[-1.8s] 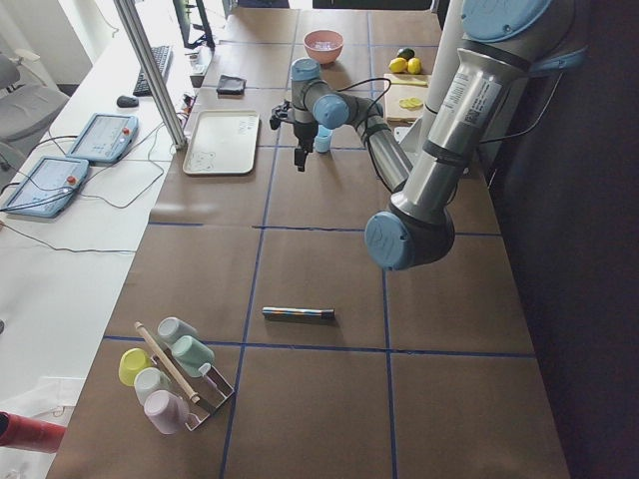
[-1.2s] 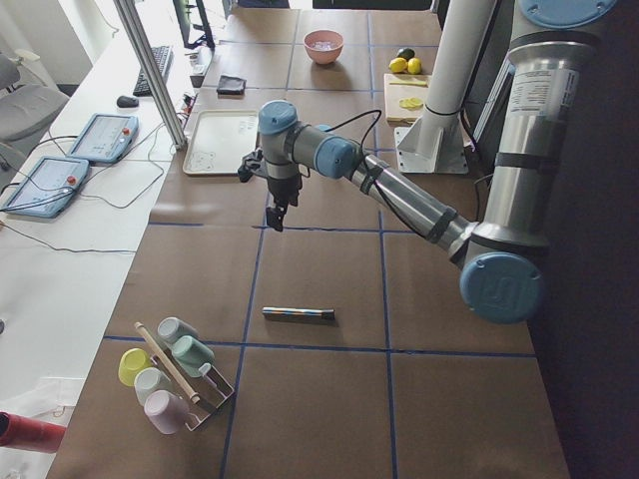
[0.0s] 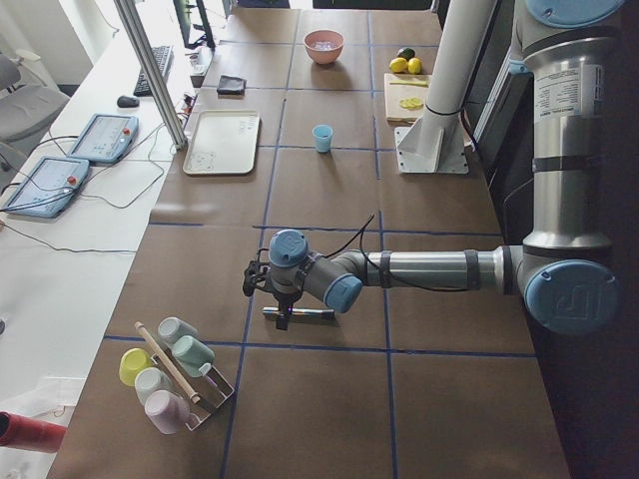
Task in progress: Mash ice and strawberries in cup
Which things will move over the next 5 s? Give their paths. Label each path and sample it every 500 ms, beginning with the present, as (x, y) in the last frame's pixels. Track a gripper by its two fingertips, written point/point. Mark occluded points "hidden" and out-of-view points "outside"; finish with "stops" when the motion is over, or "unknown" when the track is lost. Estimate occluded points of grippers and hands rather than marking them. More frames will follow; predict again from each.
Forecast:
metal muddler with black tip: (299, 313) (299, 313) (298, 313) (298, 312) (295, 306) (279, 262) (262, 219) (266, 179) (282, 141) (297, 106) (310, 90)
robot's left gripper: (284, 326)/(291, 296) (284, 322)/(290, 294) (282, 325)/(289, 298) (283, 324)/(290, 300) (285, 315)/(287, 307) (271, 294)/(274, 286) (241, 229)/(246, 222) (251, 167)/(257, 161) (270, 115)/(276, 111) (292, 92)/(299, 90) (302, 79)/(310, 77)

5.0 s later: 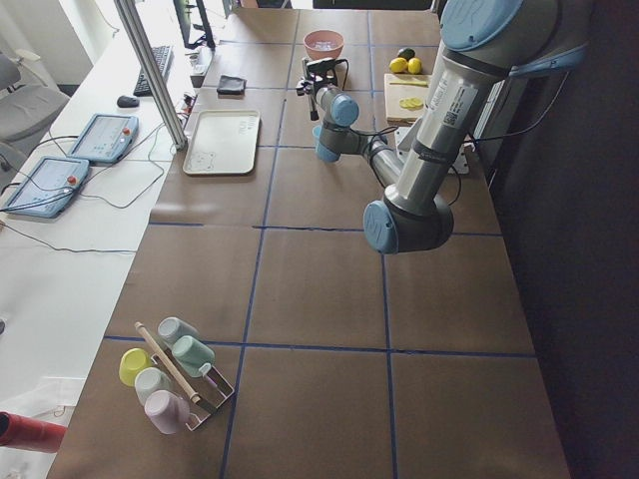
metal muddler with black tip: (310, 90) (313, 97) (317, 105) (319, 109) (318, 101) (316, 93) (309, 103) (300, 119) (291, 136) (287, 173) (285, 218)
robot's left gripper: (302, 79)/(309, 77) (308, 83)/(315, 81) (310, 93)/(317, 91) (313, 100)/(320, 99) (316, 103)/(322, 101) (313, 89)/(319, 87) (302, 79)/(308, 76) (292, 86)/(298, 84) (279, 116)/(286, 114) (269, 167)/(275, 164) (252, 226)/(257, 220)

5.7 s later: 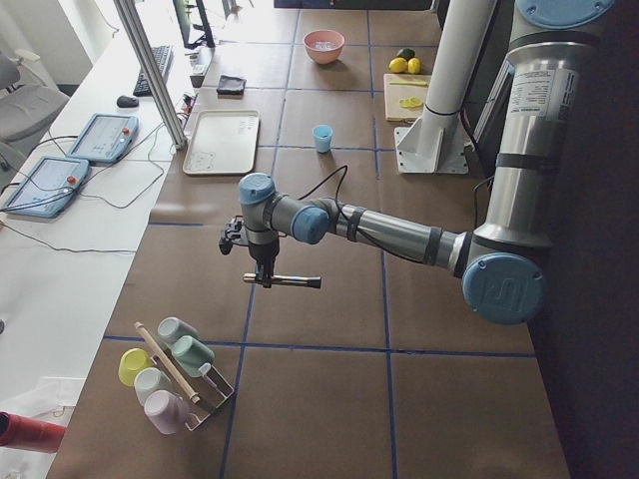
metal muddler with black tip: (283, 280) (285, 297) (288, 313) (292, 317) (297, 320) (302, 324) stops
robot's left gripper: (268, 287)/(270, 279) (269, 316)/(271, 308) (276, 319)/(277, 311) (286, 323)/(287, 315) (288, 329)/(290, 313) (288, 321)/(294, 294) (276, 333)/(286, 303) (275, 362)/(284, 325) (274, 364)/(283, 327) (279, 364)/(288, 326) (283, 366)/(292, 328)

